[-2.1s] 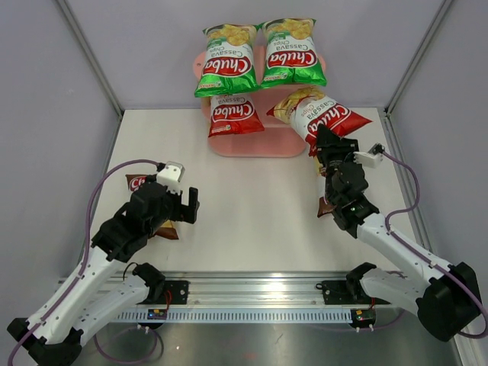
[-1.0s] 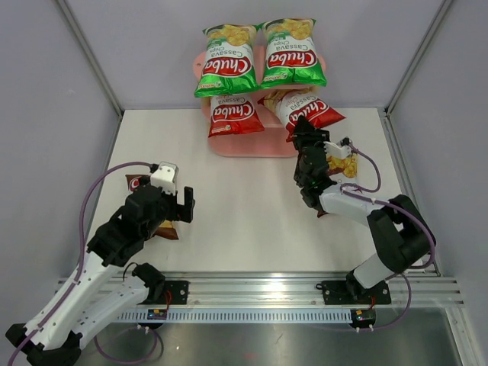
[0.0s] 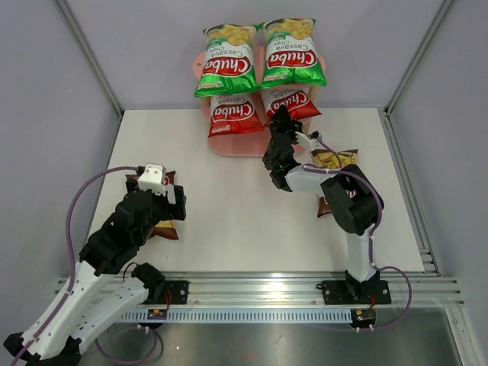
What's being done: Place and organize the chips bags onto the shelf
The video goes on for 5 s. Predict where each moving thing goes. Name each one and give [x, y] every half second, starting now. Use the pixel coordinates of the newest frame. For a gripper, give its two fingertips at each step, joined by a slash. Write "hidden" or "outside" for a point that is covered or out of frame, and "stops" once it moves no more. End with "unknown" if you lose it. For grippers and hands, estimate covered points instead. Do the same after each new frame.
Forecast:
brown chips bag: [152, 206] [152, 206] [152, 206] [152, 206] [152, 206] [152, 206] [158, 203] [177, 197] [197, 197] [203, 200] [213, 213]
robot's left gripper: [155, 192]/[185, 196] [155, 192]/[185, 196] [155, 192]/[185, 196] [154, 193]/[184, 195] [137, 195]/[166, 189] [117, 210]/[141, 193] [133, 218]/[152, 201] [174, 210]/[190, 195] [184, 207]/[198, 194] [193, 202]/[199, 198] [202, 212]/[206, 211]
robot's right gripper: [284, 107]/[285, 112] [281, 105]/[282, 110] [281, 104]/[285, 118] [287, 109]/[293, 127] [296, 117]/[306, 135] [292, 167]/[316, 164] [278, 220]/[291, 203] [280, 231]/[287, 211] [274, 228]/[282, 211] [271, 222]/[282, 211] [267, 213]/[283, 206]

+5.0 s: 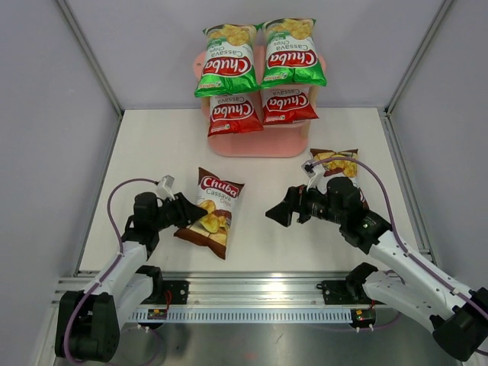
brown chips bag: [213, 213] [224, 220] [232, 223] [233, 222] [235, 227] [240, 221] [253, 220] [261, 227] [262, 231] [267, 227] [270, 219]
robot's left gripper: [202, 212]/[206, 211] [215, 214]/[216, 214] [223, 214]/[223, 214] [216, 219]/[231, 218] [225, 232]/[236, 231] [234, 220]/[240, 221] [252, 225]/[253, 232] [256, 232]/[254, 241] [255, 236]/[252, 245] [256, 229]/[254, 241] [248, 216]/[254, 234]
robot's right gripper: [267, 213]/[283, 206] [263, 205]/[282, 199] [271, 190]/[289, 190] [273, 194]/[289, 192] [275, 201]/[290, 197] [276, 199]/[292, 195] [284, 192]/[302, 184] [281, 222]/[292, 207] [275, 233]/[283, 219] [276, 231]/[283, 218] [278, 215]/[279, 214]

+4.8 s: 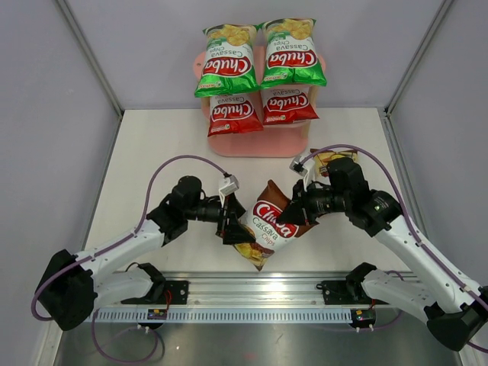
brown chips bag: [269, 224] [272, 211] [271, 197] [277, 175] [282, 155] [271, 144] [253, 136] [241, 136] [237, 136] [233, 130] [233, 129]
robot's left gripper: [252, 219]/[256, 237] [234, 203]/[249, 217] [187, 186]/[213, 191] [163, 192]/[192, 197] [164, 197]/[193, 203] [167, 196]/[195, 204] [169, 197]/[196, 205] stops
robot's right gripper: [279, 218]/[279, 218] [279, 206]/[280, 205] [277, 194]/[280, 194] [294, 175]/[295, 177] [292, 163]/[293, 166] [280, 150]/[281, 152] [258, 142]/[261, 148] [238, 146]/[242, 154] [232, 151]/[234, 157] [229, 141]/[231, 147] [228, 143]/[231, 154]

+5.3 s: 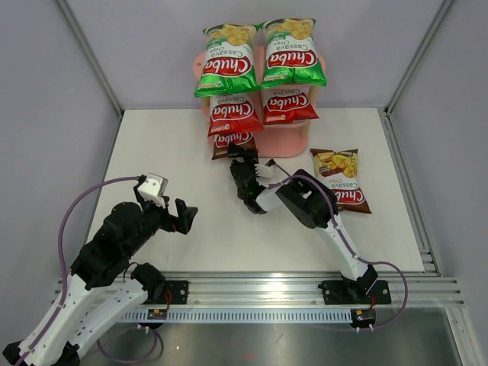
brown chips bag: [339, 181] [339, 181] [339, 181] [339, 181] [339, 181] [340, 181] [341, 184] [320, 199] [280, 191] [244, 179] [226, 177]
robot's left gripper: [170, 198]/[197, 208] [170, 198]/[197, 206] [198, 199]/[220, 203] [251, 199]/[269, 196] [304, 191]/[322, 186] [320, 193]/[337, 187] [337, 191]/[340, 190] [317, 207]/[320, 207] [278, 205]/[281, 205] [236, 187]/[238, 187] [230, 191]/[231, 190]
robot's right gripper: [232, 144]/[236, 160] [249, 161]/[256, 176] [276, 164]/[291, 178] [330, 192]/[350, 206] [350, 203]/[372, 215] [351, 205]/[372, 216] [354, 207]/[373, 218] [355, 209]/[372, 220] [329, 207]/[344, 216] [268, 214]/[277, 217] [256, 201]/[262, 198]

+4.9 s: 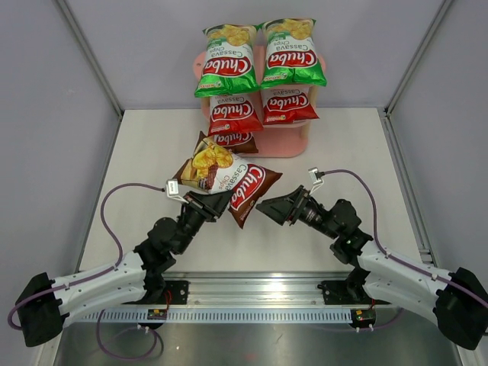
brown chips bag: [226, 176] [223, 178] [223, 179] [230, 180] [247, 176] [279, 172] [297, 160] [297, 164] [298, 170] [300, 166] [297, 154]
robot's left gripper: [230, 190]/[231, 190] [228, 192]/[229, 191] [227, 192]/[228, 192] [234, 195]/[234, 195] [216, 200]/[226, 195] [190, 209]/[211, 205] [185, 211]/[209, 209] [183, 212]/[207, 210] [183, 211]/[207, 210] [178, 212]/[201, 210] [175, 211]/[199, 210]
robot's right gripper: [257, 205]/[262, 201] [250, 195]/[257, 192] [247, 192]/[256, 191] [245, 191]/[249, 189] [257, 187]/[260, 187] [286, 183]/[290, 185] [304, 170]/[306, 174] [304, 174]/[306, 178] [305, 179]/[307, 183] [307, 172]/[310, 177] [304, 161]/[306, 166]

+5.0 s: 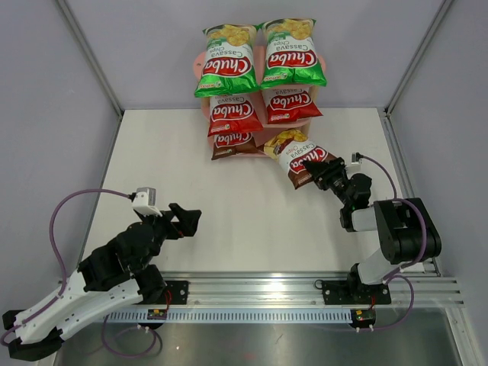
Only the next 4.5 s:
brown chips bag: [297, 155] [294, 149] [287, 141] [284, 130] [281, 125] stops
robot's left gripper: [175, 211]/[199, 210] [173, 211]/[198, 210] [169, 210]/[194, 209] [157, 208]/[182, 208] [149, 207]/[175, 210] [148, 208]/[173, 210] [151, 207]/[178, 210] [173, 207]/[201, 213] [130, 198]/[158, 189] [132, 198]/[161, 192]
robot's right gripper: [304, 161]/[306, 166] [302, 154]/[303, 159] [292, 149]/[294, 154] [287, 140]/[290, 146] [278, 135]/[281, 142] [277, 139]/[283, 153] [279, 150]/[288, 165] [297, 156]/[317, 165] [341, 181]/[371, 187] [353, 194]/[385, 199]

